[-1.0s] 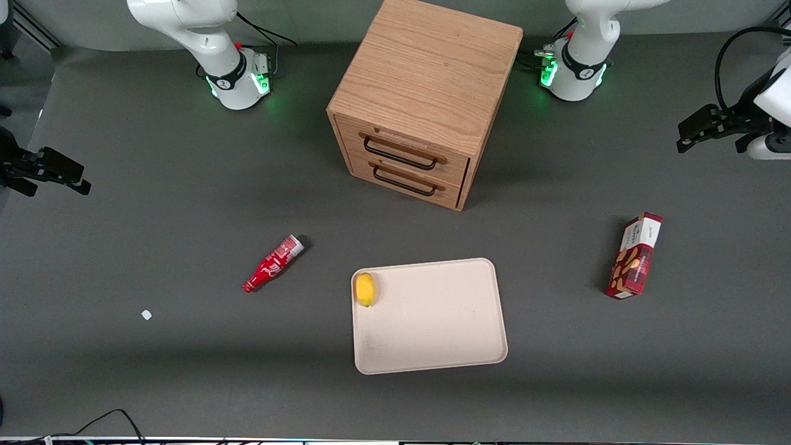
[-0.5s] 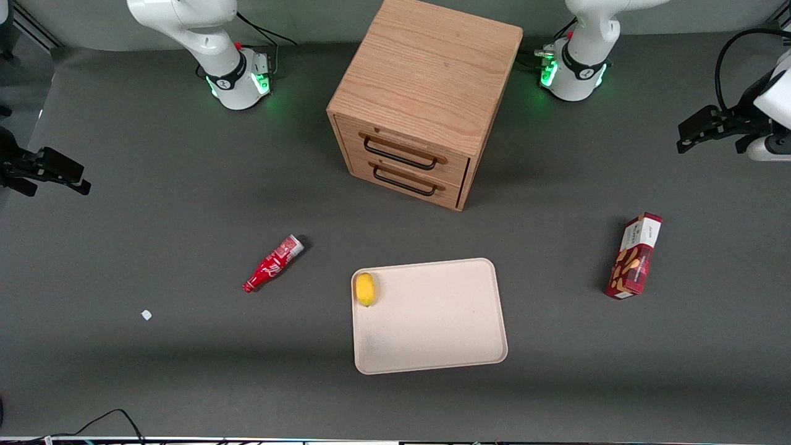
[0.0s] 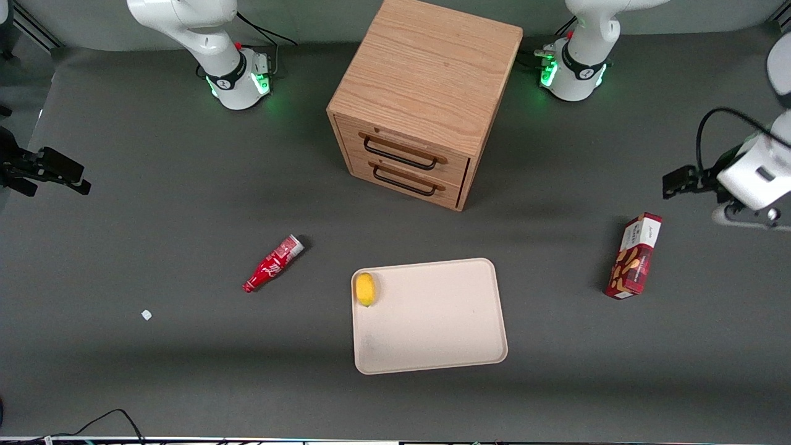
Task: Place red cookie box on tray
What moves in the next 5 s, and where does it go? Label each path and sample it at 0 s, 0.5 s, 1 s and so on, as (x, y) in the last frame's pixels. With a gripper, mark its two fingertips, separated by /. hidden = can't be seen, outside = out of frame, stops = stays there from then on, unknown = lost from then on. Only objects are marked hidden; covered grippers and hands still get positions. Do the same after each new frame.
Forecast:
red cookie box: (634, 256) (634, 256) (634, 256) (634, 256) (633, 256) (635, 258) (635, 256) (576, 268) (506, 289) (485, 301) (487, 303)
gripper: (665, 196)/(715, 199) (639, 233)/(682, 244) (619, 244)/(655, 257) (620, 249)/(654, 262) (630, 256)/(637, 258) (633, 259)/(639, 261) (649, 256)/(656, 257) (574, 266)/(581, 266) (502, 295)/(508, 294) (479, 303)/(485, 302) (484, 306)/(490, 305)

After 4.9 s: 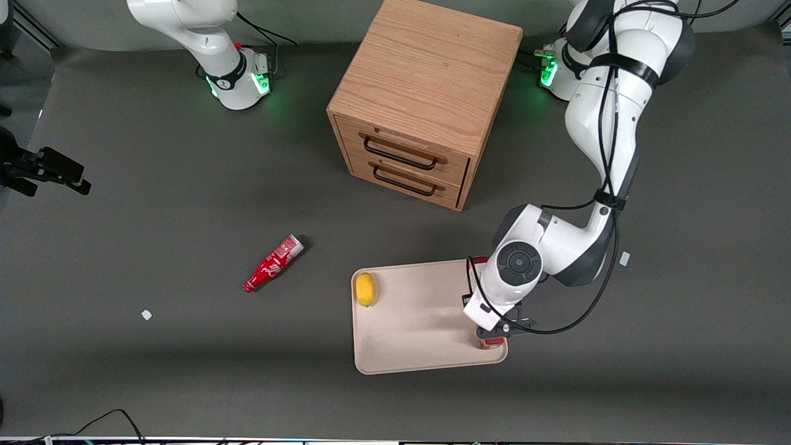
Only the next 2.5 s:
gripper: (483, 306)/(489, 305) (477, 309)/(496, 306) (486, 313)/(525, 308) (573, 282)/(616, 275) (680, 203)/(730, 198) (696, 150)/(752, 146)

